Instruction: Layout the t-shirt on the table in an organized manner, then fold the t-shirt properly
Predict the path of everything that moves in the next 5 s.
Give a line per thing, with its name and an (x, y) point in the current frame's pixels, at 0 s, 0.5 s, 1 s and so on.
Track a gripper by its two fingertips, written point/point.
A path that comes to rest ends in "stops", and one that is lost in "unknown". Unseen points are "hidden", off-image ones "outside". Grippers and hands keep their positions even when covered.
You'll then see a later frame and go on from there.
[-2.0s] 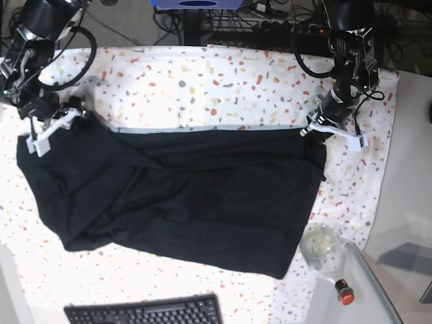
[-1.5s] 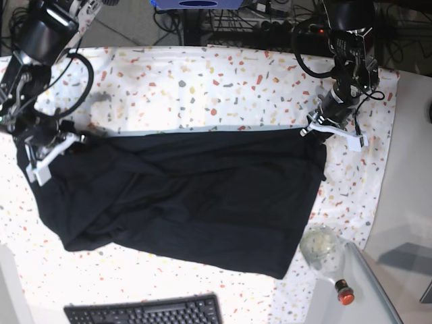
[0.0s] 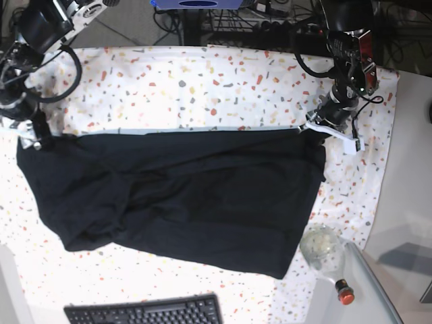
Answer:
black t-shirt: (177, 194) (178, 194) (179, 186) (182, 192) (170, 237) (115, 282) (143, 202) (152, 177) (162, 152) (167, 149) (172, 145)
robot's left gripper: (314, 140)/(312, 141) (315, 138)/(313, 139) (314, 133)/(312, 134) (313, 165)/(311, 165) (297, 272)/(294, 272) outside (284, 170)/(281, 169) (304, 120)/(302, 120) (312, 98)/(310, 97) (320, 88)/(318, 88) (344, 83)/(319, 85)
robot's right gripper: (44, 149)/(39, 128) (27, 152)/(25, 139) (17, 153)/(17, 152) (17, 182)/(16, 181) outside outside outside (6, 93)/(5, 92) (11, 81)/(10, 80) (11, 78)/(11, 77) (11, 74)/(11, 73)

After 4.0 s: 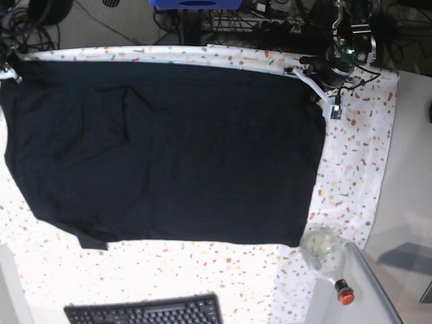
black t-shirt: (162, 152) (167, 149) (172, 145) (176, 142) (178, 141) (178, 140) (178, 140) (178, 140) (179, 140) (187, 140) (193, 140)
robot's left gripper: (312, 98)/(310, 97) (320, 88)/(318, 88) (344, 83)/(319, 85) (378, 93)/(357, 100) (376, 102)/(362, 107) (324, 128)/(324, 128) (331, 118)/(331, 118) (334, 122)/(334, 122) (337, 122)/(337, 122) (362, 119)/(362, 119) (366, 118)/(366, 118)
robot's right gripper: (11, 81)/(10, 80) (11, 78)/(11, 77) (11, 74)/(11, 73) (8, 92)/outside (1, 113)/outside (18, 191)/(2, 181) (32, 180)/(14, 170) (28, 174)/(27, 173) (36, 186)/(36, 186) (58, 153)/(57, 153) (82, 130)/(71, 126)

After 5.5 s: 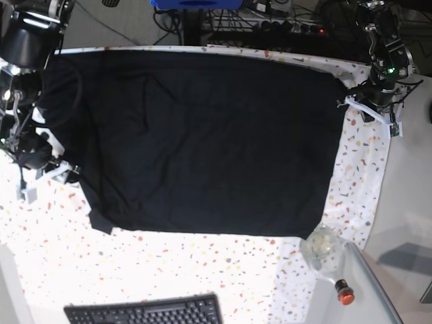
black t-shirt: (193, 140) (193, 140) (192, 140) (191, 140) (191, 140) (190, 138) (188, 135) (187, 132) stops
robot's left gripper: (367, 118)/(367, 118) (370, 118)/(369, 118) (370, 118)/(369, 118) (366, 150)/(366, 150) (357, 190)/(325, 200) (331, 191)/(303, 195) (321, 180)/(320, 180) (335, 145)/(334, 145) (348, 126)/(322, 126) (367, 161)/(340, 165) (349, 160)/(324, 164)
robot's right gripper: (73, 182)/(56, 174) (76, 178)/(59, 169) (80, 176)/(74, 172) (69, 191)/(68, 190) (69, 186)/(68, 186) stops

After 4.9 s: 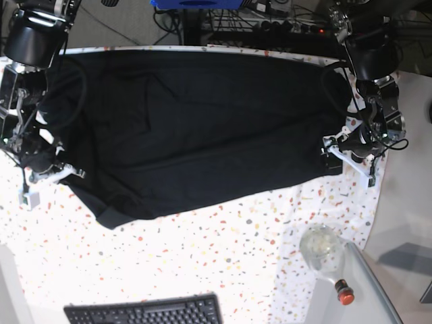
black t-shirt: (184, 129) (184, 130) (184, 131) (181, 136) (180, 141) (178, 139) (177, 133) (175, 126) (177, 112) (180, 110) (182, 108)
robot's left gripper: (350, 159)/(325, 163) (346, 163)/(325, 167) (327, 186)/(326, 186) (321, 209)/(320, 209) (324, 234)/(323, 234) (321, 221)/(320, 221) (328, 192)/(327, 192) (331, 163)/(330, 163) (345, 149)/(344, 149) (350, 142)/(349, 141) (354, 142)/(353, 141)
robot's right gripper: (68, 184)/(67, 184) (68, 184)/(68, 184) (64, 197)/(63, 197) (53, 223)/(52, 223) (48, 218)/(47, 218) (47, 218)/(46, 218) (49, 197)/(48, 197) (35, 193)/(34, 193) (32, 155)/(31, 155) (38, 142)/(37, 142) (42, 140)/(41, 140)

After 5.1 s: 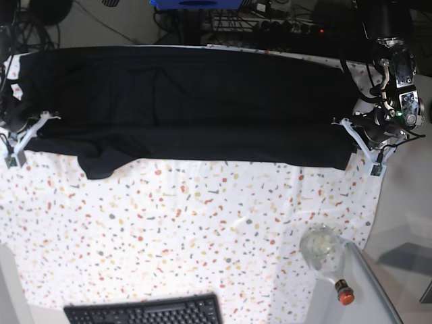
robot's left gripper: (355, 143)/(354, 143) (355, 137)/(354, 137) (348, 135)/(347, 135) (384, 157)/(355, 151) (389, 134)/(383, 134) (396, 111)/(396, 111) (395, 109)/(394, 109) stops
robot's right gripper: (42, 139)/(41, 139) (45, 118)/(44, 118) (44, 123)/(43, 123) (29, 152)/(5, 149) (63, 182)/(38, 181) (100, 176)/(75, 168) (129, 149)/(106, 137) (117, 159)/(96, 144) (119, 167)/(99, 152) (114, 161)/(106, 155) (116, 149)/(114, 148)

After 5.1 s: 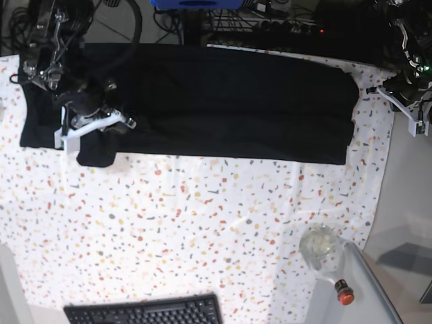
black t-shirt: (184, 104) (184, 103) (184, 103) (184, 103) (184, 103) (184, 103) (184, 103) (184, 103) (185, 103) (183, 106) (178, 122)
robot's left gripper: (394, 107)/(394, 107) (394, 111)/(394, 111) (381, 117)/(380, 117) (340, 120)/(340, 120) (330, 115)/(330, 115) (363, 118)/(362, 118) (358, 117)/(358, 117) (359, 116)/(359, 116) (357, 112)/(357, 112) (340, 109)/(340, 109) (326, 126)/(326, 126)
robot's right gripper: (120, 136)/(118, 135) (117, 94)/(116, 93) (133, 79)/(125, 70) (53, 102)/(53, 102) (52, 158)/(52, 158) (58, 93)/(58, 93) (76, 118)/(76, 118) (134, 118)/(134, 118) (70, 93)/(70, 93) (41, 130)/(40, 130) (38, 158)/(37, 158)

